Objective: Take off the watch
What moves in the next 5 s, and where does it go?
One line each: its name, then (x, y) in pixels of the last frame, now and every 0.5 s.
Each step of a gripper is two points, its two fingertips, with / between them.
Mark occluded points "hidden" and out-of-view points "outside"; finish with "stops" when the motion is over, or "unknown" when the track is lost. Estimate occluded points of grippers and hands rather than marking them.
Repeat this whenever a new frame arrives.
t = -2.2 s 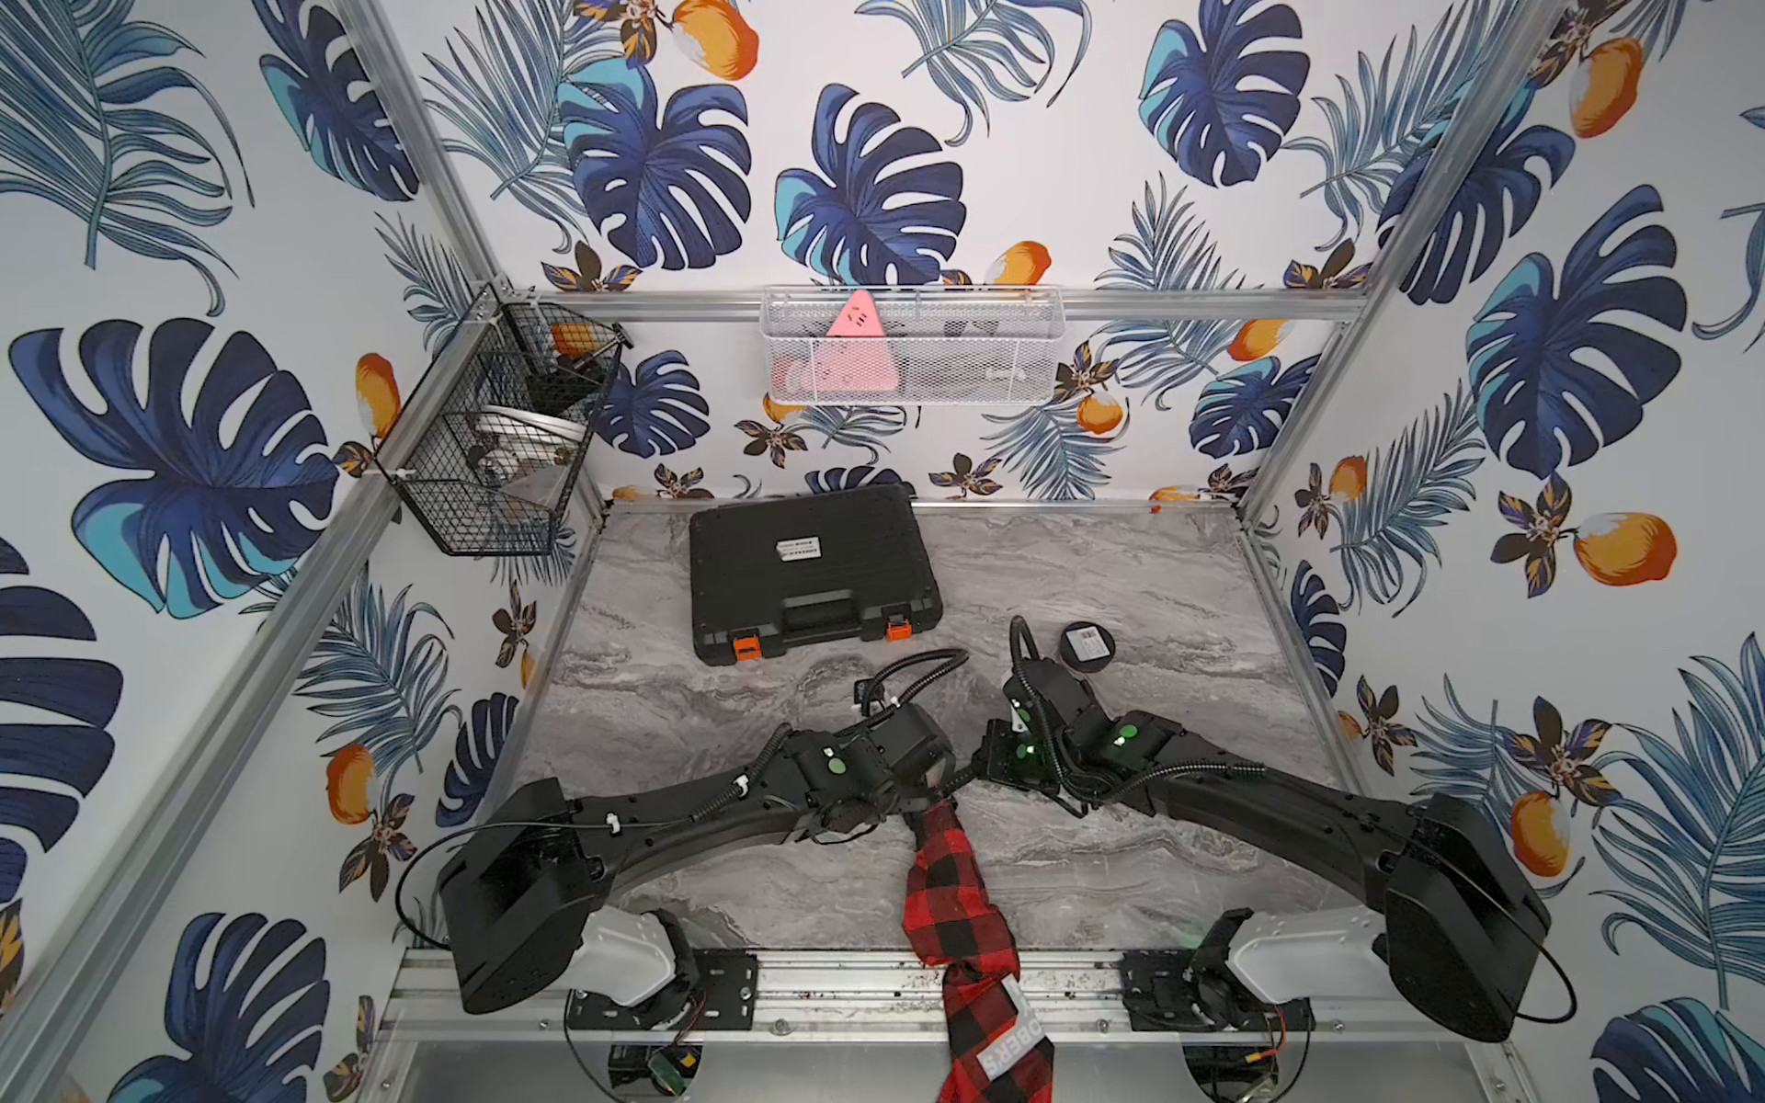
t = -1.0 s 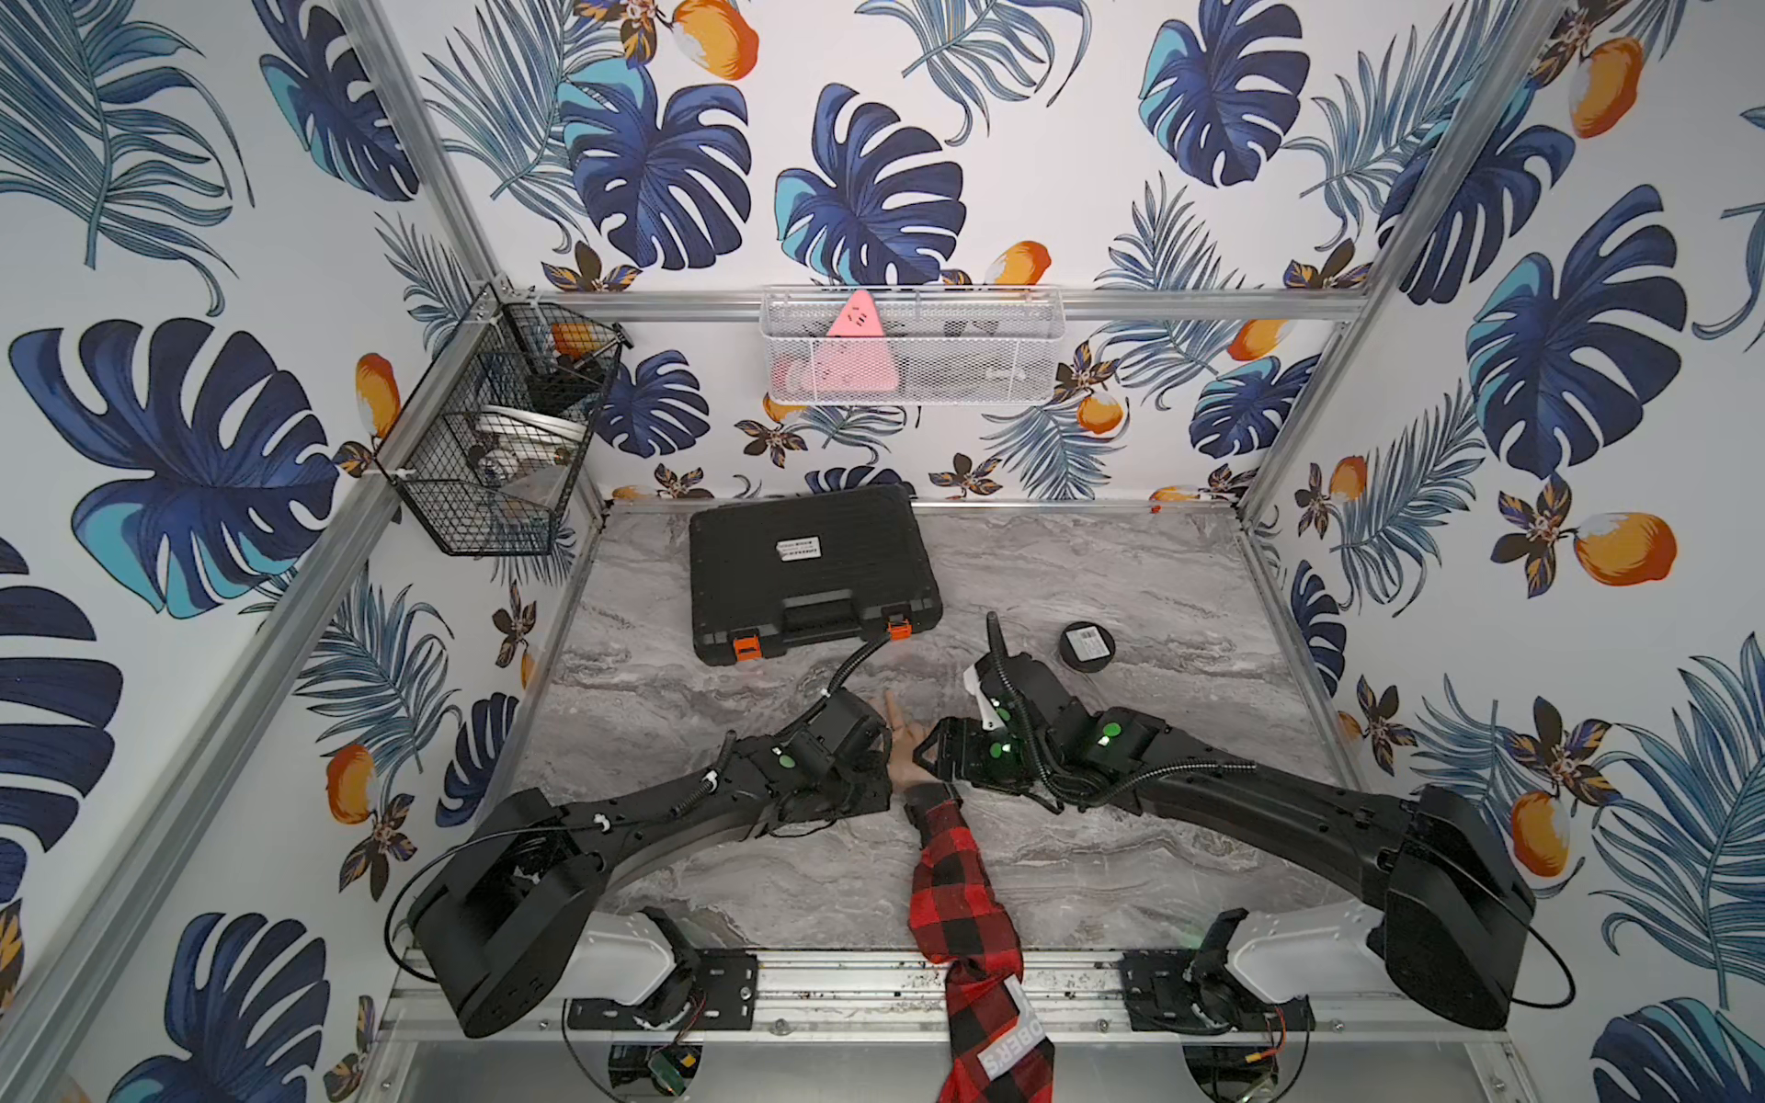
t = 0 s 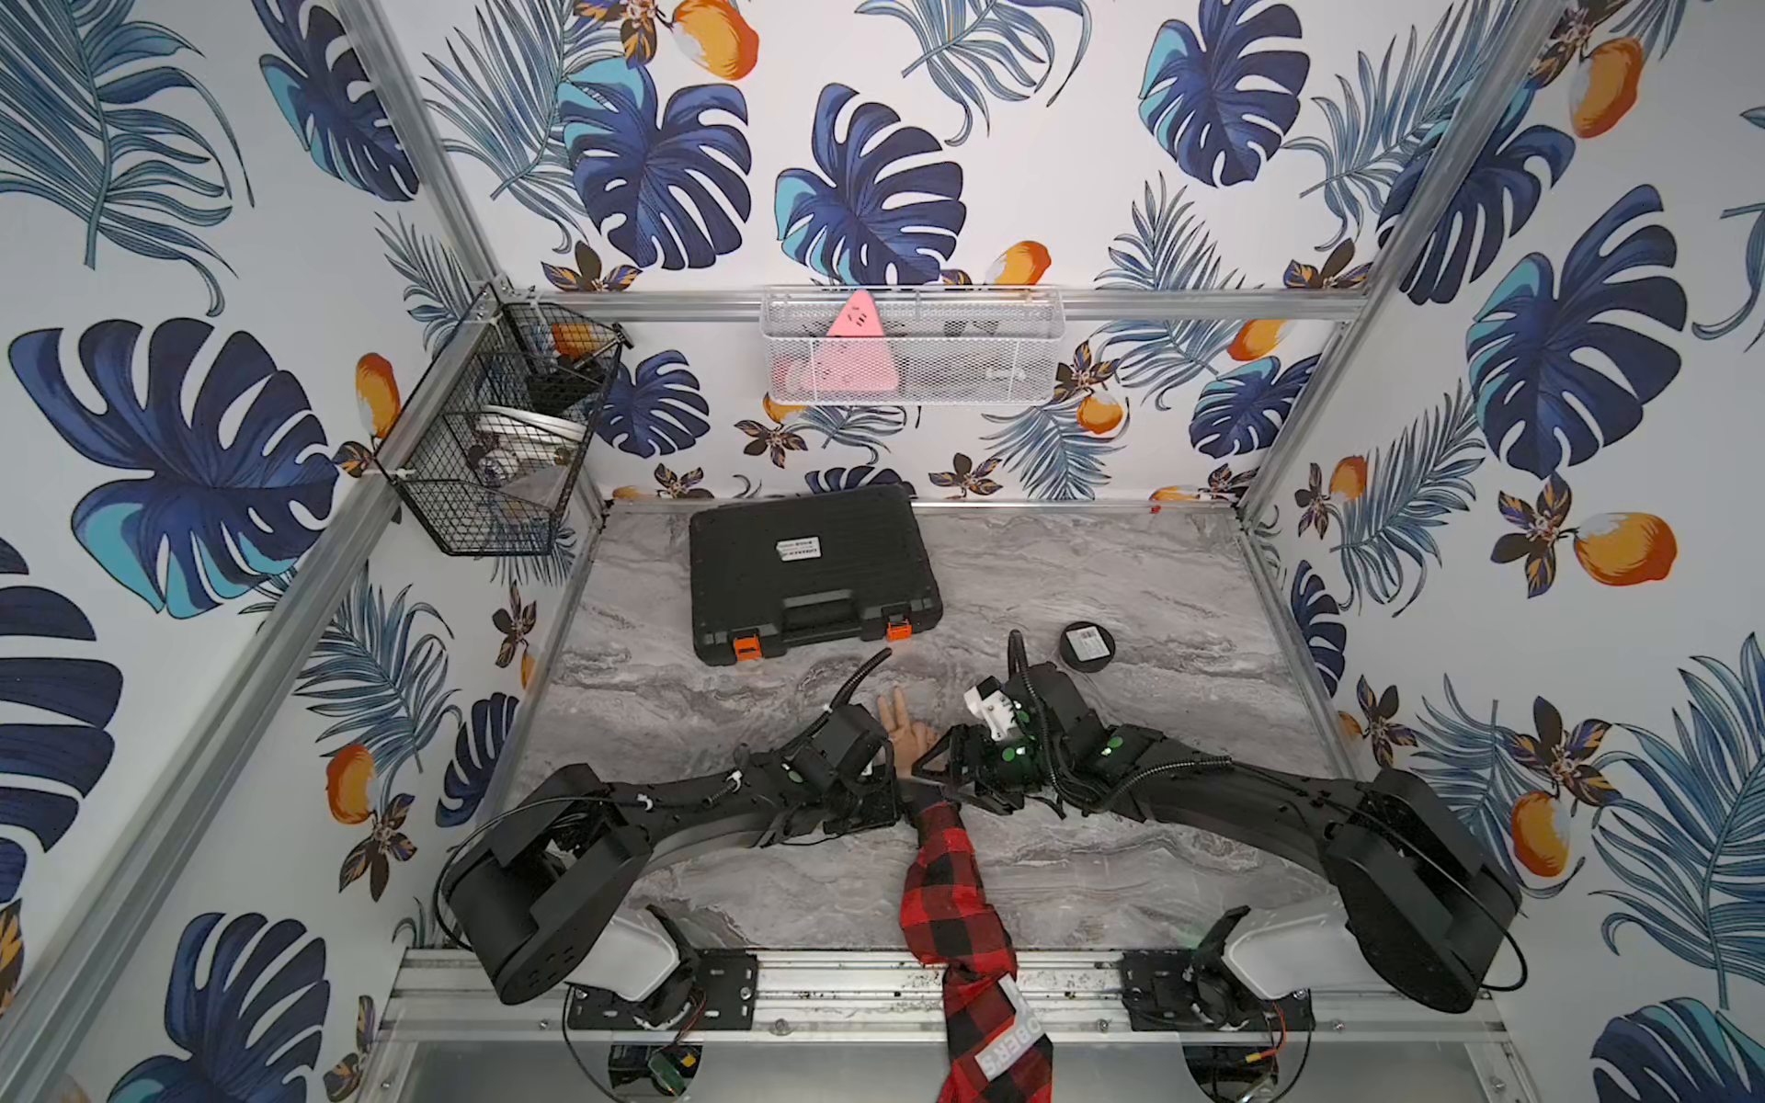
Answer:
robot's left gripper: (897, 808)/(906, 806) (895, 810)/(905, 808) (891, 767)/(913, 768) (938, 749)/(958, 780) (978, 774)/(987, 806) (965, 781)/(971, 808) (963, 786)/(966, 804) (934, 771)/(939, 787) (939, 771)/(945, 787) stops
robot's right gripper: (912, 771)/(944, 792) (901, 767)/(925, 793) (933, 741)/(962, 763) (989, 725)/(1022, 747) (1055, 709)/(1087, 736) (1055, 713)/(1086, 741) (1055, 714)/(1085, 741) (997, 771)/(1025, 770) (965, 805)/(981, 787) (948, 790)/(961, 774) (954, 779)/(962, 771)

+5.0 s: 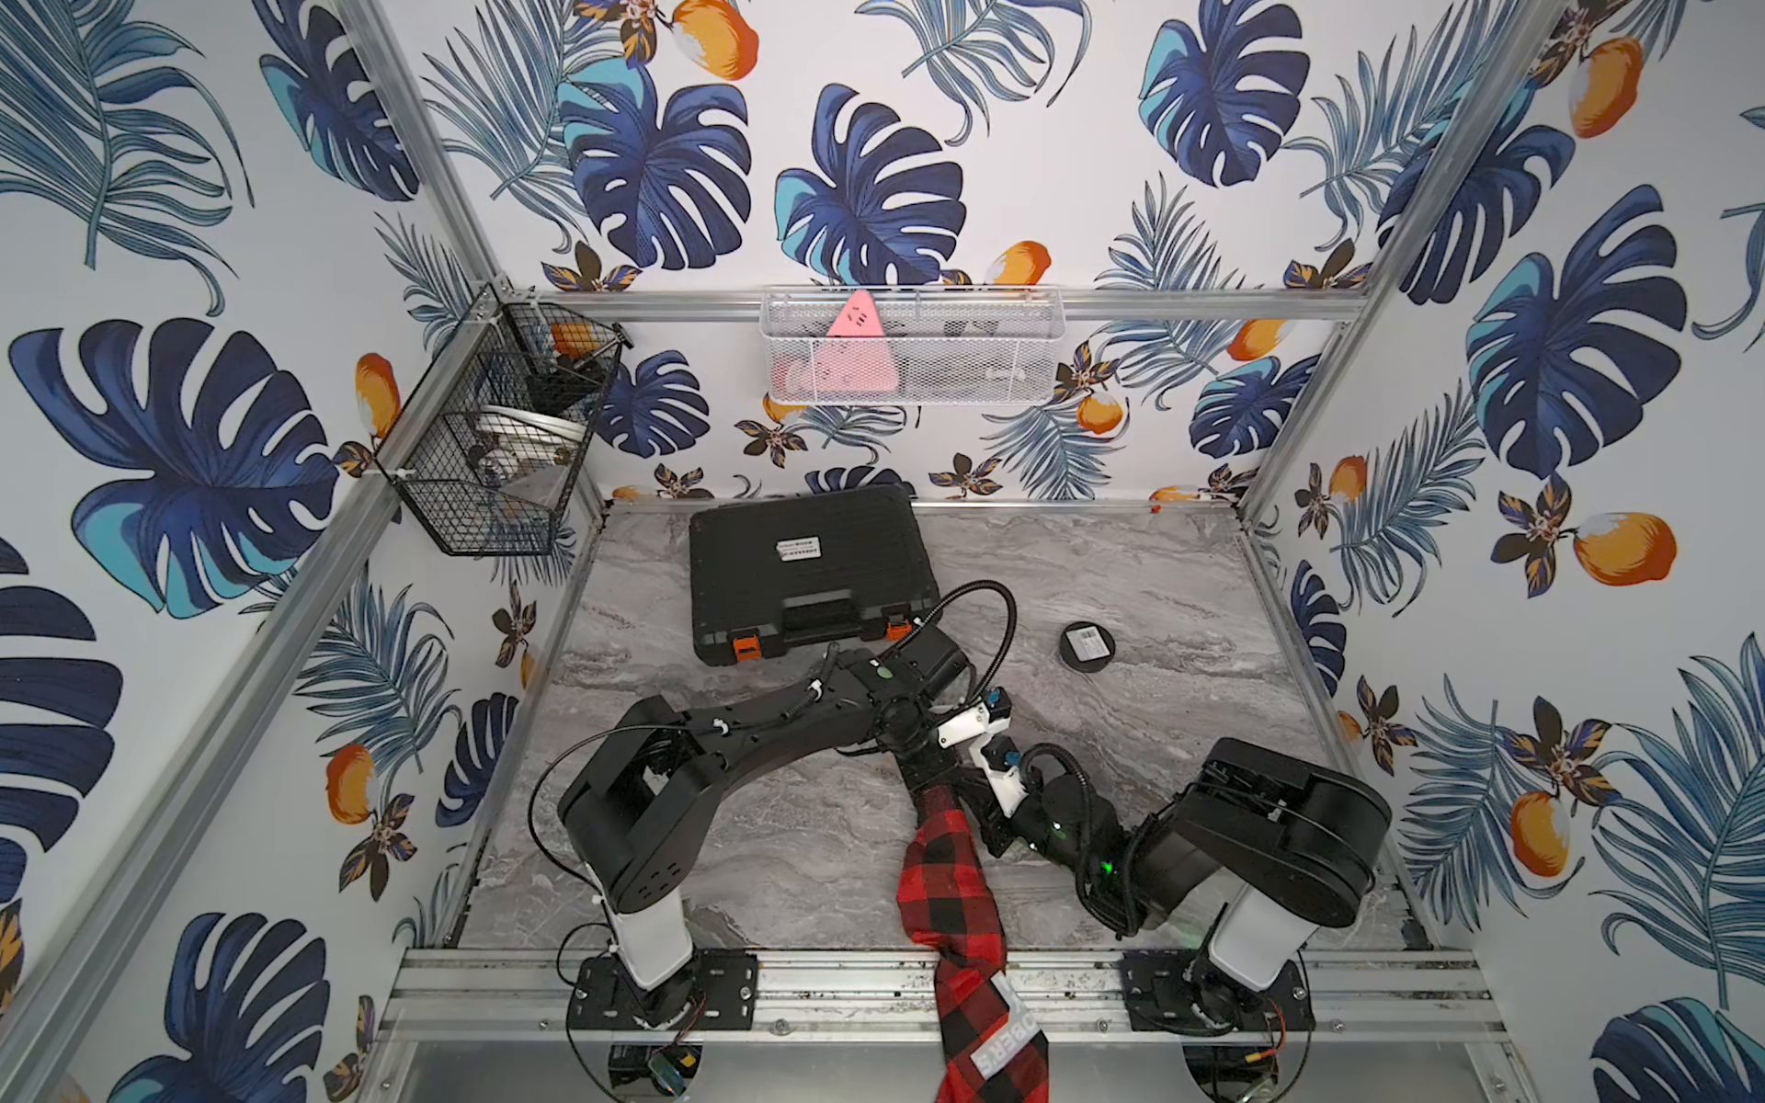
robot's left gripper: (947, 768)/(954, 783) (949, 755)/(956, 771) (936, 750)/(943, 765) (919, 754)/(926, 769) (908, 756)/(916, 770) (887, 767)/(897, 780) (886, 748)/(908, 765) (885, 732)/(923, 731) (914, 756)/(950, 751) (929, 756)/(933, 756) (931, 755)/(934, 754)
robot's right gripper: (954, 779)/(962, 771) (959, 764)/(961, 762) (961, 758)/(962, 757) (962, 757)/(964, 756) (963, 759)/(965, 757) (974, 754)/(976, 752) (960, 737)/(988, 721) (968, 710)/(1009, 704) (968, 761)/(1012, 769) (943, 783)/(991, 792) (944, 795)/(973, 800)

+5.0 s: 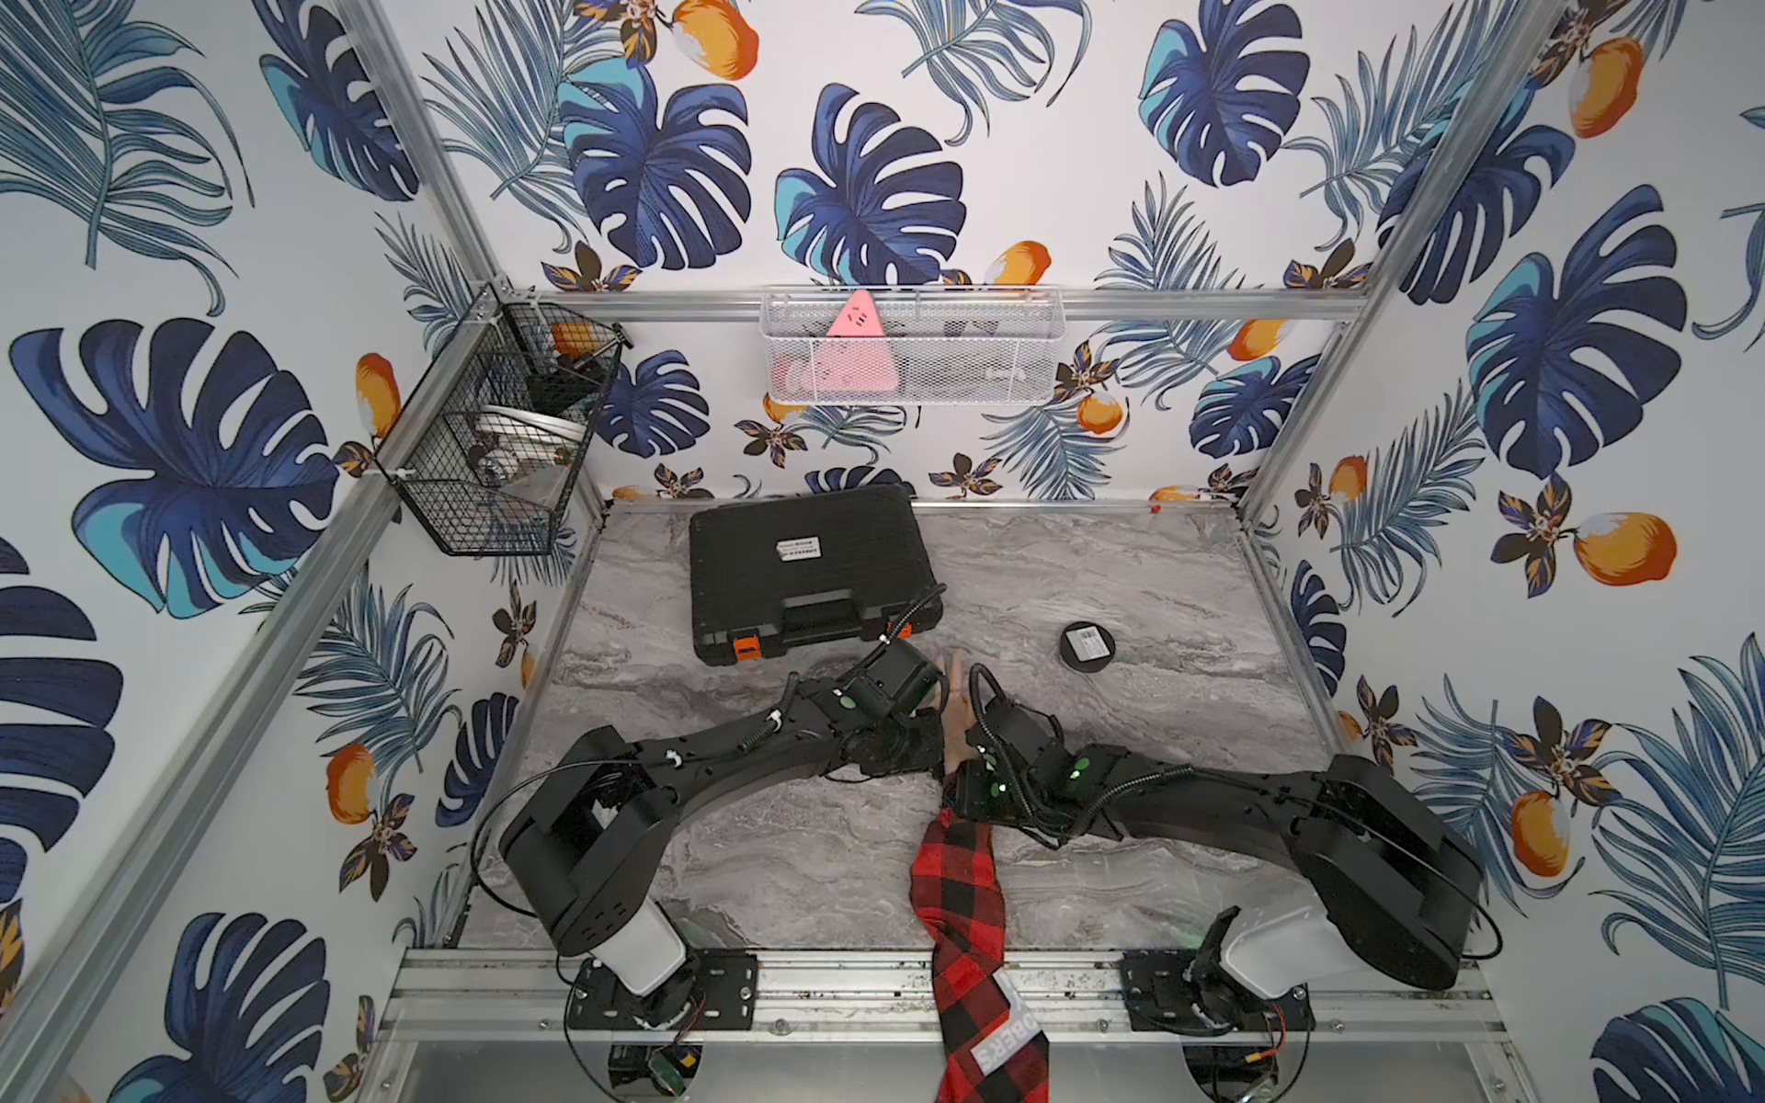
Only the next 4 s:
black wristwatch: (949, 756) (891, 739) (806, 725) (763, 718) stops
robot's left gripper: (931, 754)/(934, 753) (852, 715)/(856, 714) (743, 700)/(746, 699) (718, 693)/(754, 679) (649, 675)/(717, 644) (601, 717)/(669, 688) (655, 701)/(723, 687) (689, 652)/(757, 649) (692, 660)/(759, 659)
robot's right gripper: (946, 795)/(972, 799) (977, 786)/(998, 792) (972, 787)/(999, 794) (987, 748)/(1034, 760) (1078, 674)/(1145, 699) (1141, 679)/(1211, 700) (1144, 667)/(1213, 683) (1132, 657)/(1197, 670) (1148, 654)/(1213, 674)

